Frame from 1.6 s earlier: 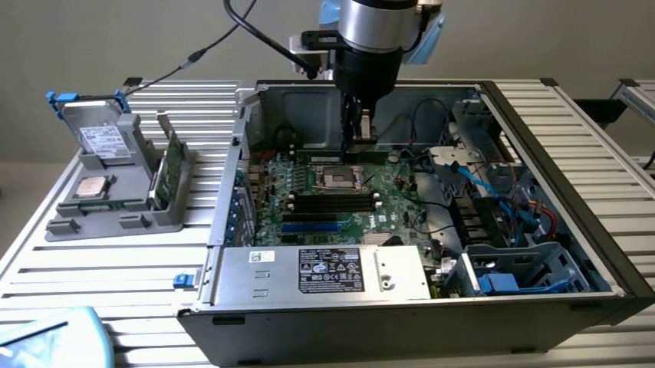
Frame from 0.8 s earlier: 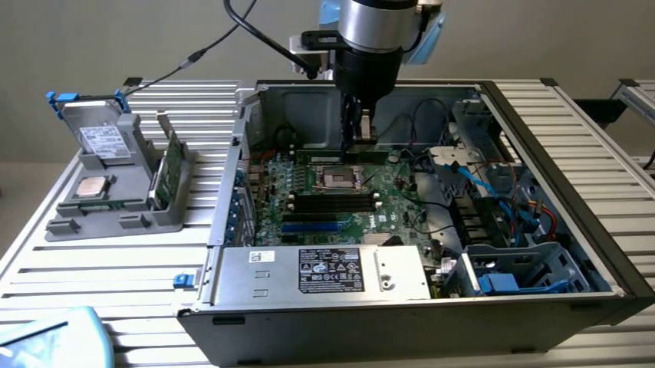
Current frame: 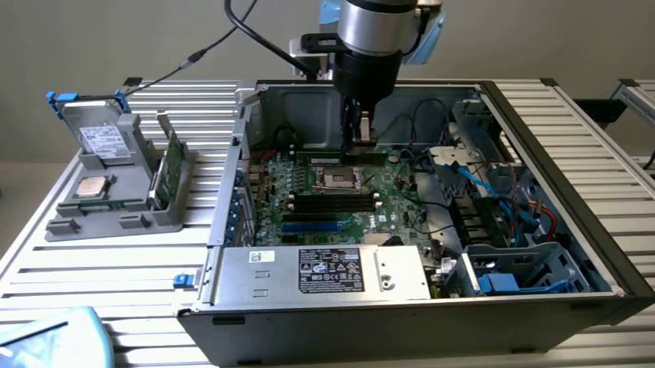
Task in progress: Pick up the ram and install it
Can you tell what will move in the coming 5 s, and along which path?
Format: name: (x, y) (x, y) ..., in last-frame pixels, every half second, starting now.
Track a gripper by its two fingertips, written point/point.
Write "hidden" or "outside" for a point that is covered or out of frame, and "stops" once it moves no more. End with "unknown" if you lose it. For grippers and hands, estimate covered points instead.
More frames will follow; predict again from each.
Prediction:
green RAM stick: (341, 159) (340, 163) (339, 167) (337, 172) (337, 176) (337, 180) (336, 184) (336, 188) (336, 191) stops
gripper: (347, 158)/(348, 160) (346, 163)/(346, 165) (344, 167)/(345, 169) (343, 171)/(344, 173) (343, 175)/(343, 177) (342, 179)/(343, 181) (342, 183)/(342, 185) (341, 187)/(342, 189) (341, 191)/(341, 193) stops

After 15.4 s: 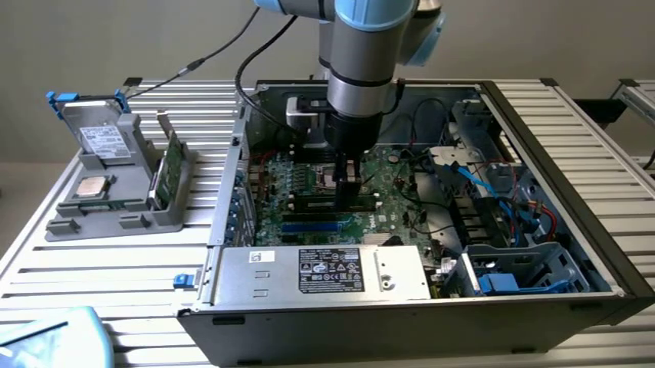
gripper: (339, 182)/(341, 207) (339, 174)/(341, 200) (339, 167)/(341, 194) (339, 166)/(341, 193) (339, 166)/(341, 193) (339, 166)/(341, 193) (339, 172)/(341, 190) (339, 178)/(340, 185) stops

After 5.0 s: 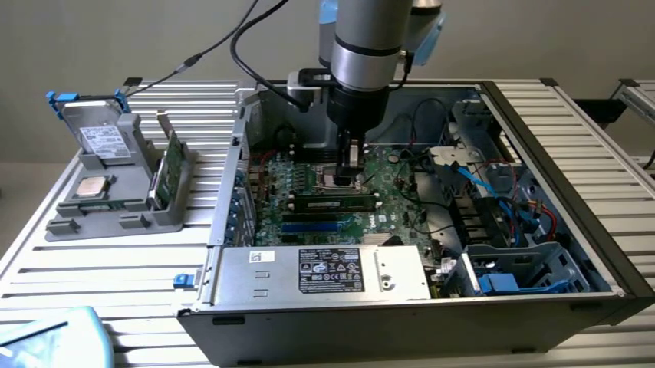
gripper: (343, 180)/(343, 182) (356, 180)/(356, 181) (361, 180)/(362, 181) (361, 182)/(361, 184) (360, 186)/(361, 187) (360, 189)/(360, 190) stops

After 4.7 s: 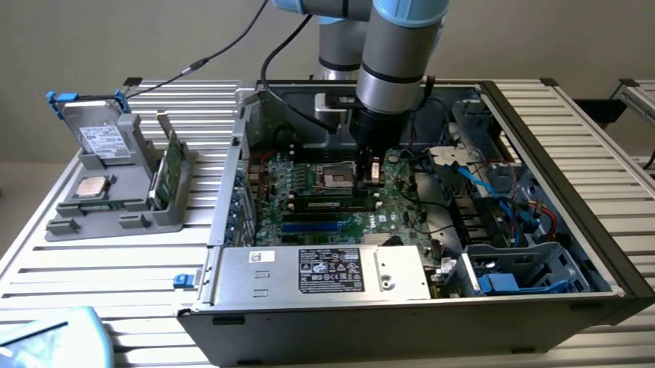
gripper: (359, 193)/(359, 194) (359, 194)/(359, 195) (359, 195)/(359, 196) (359, 195)/(359, 197) (359, 193)/(359, 194) (355, 193)/(355, 194) (349, 193)/(350, 194) (344, 193)/(344, 194) (338, 193)/(338, 195) (332, 194)/(332, 195) (330, 194)/(330, 195)

